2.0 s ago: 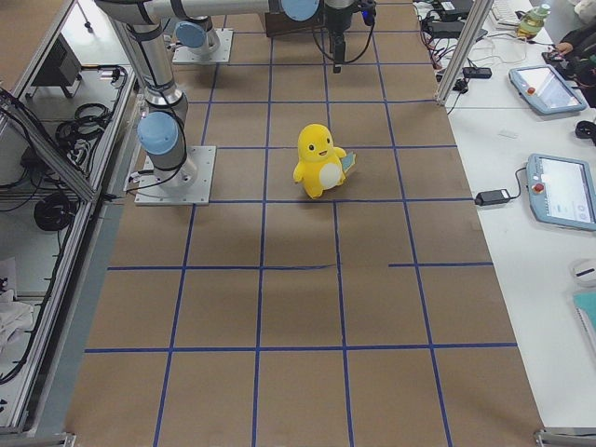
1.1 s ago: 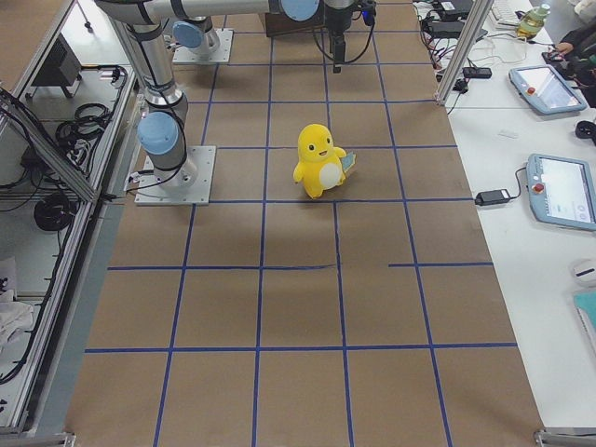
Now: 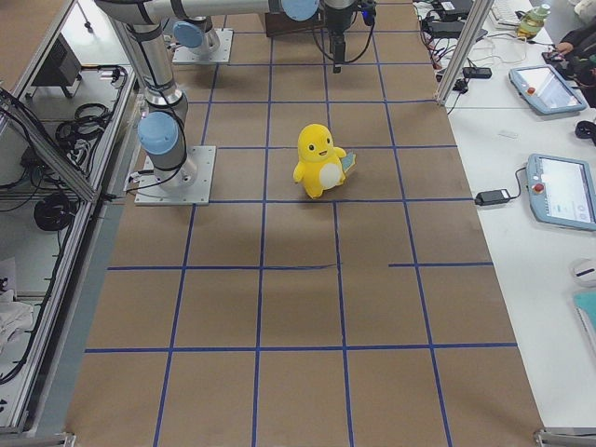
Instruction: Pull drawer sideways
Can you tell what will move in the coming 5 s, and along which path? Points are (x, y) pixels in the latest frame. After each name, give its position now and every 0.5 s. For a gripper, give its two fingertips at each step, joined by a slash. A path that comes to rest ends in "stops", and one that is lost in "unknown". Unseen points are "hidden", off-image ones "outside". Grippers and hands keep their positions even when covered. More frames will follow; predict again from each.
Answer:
robot's left gripper: outside/(314, 8) outside/(313, 7) outside/(311, 6) outside/(310, 4) outside/(310, 2) stops

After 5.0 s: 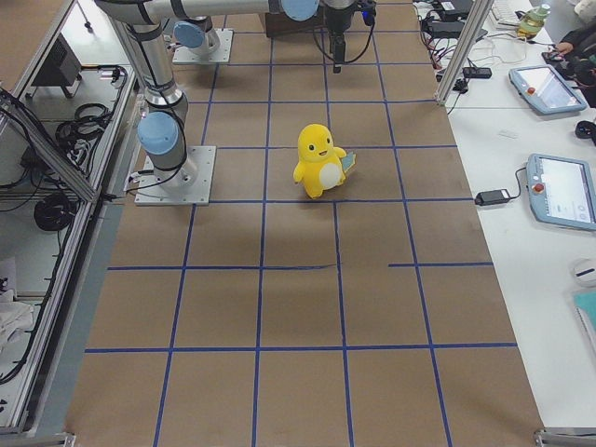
robot's left gripper: outside outside outside/(312, 0) outside/(313, 1) outside/(313, 3) (314, 1)/(314, 4) (315, 2)/(315, 6) (316, 6)/(316, 10) (317, 8)/(318, 12) (317, 9)/(317, 13) outside/(321, 17)

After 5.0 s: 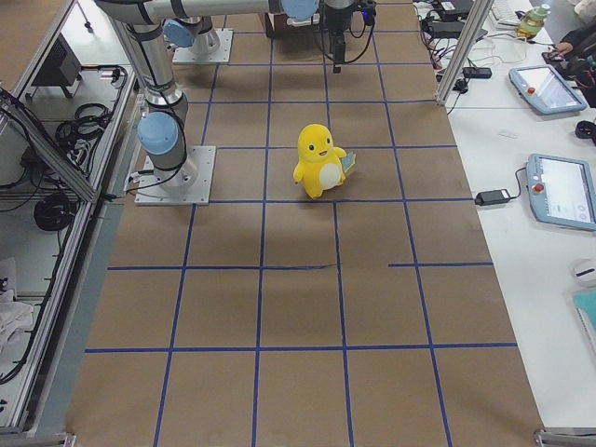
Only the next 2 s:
robot's left gripper: outside/(321, 17) outside/(324, 12) outside outside outside

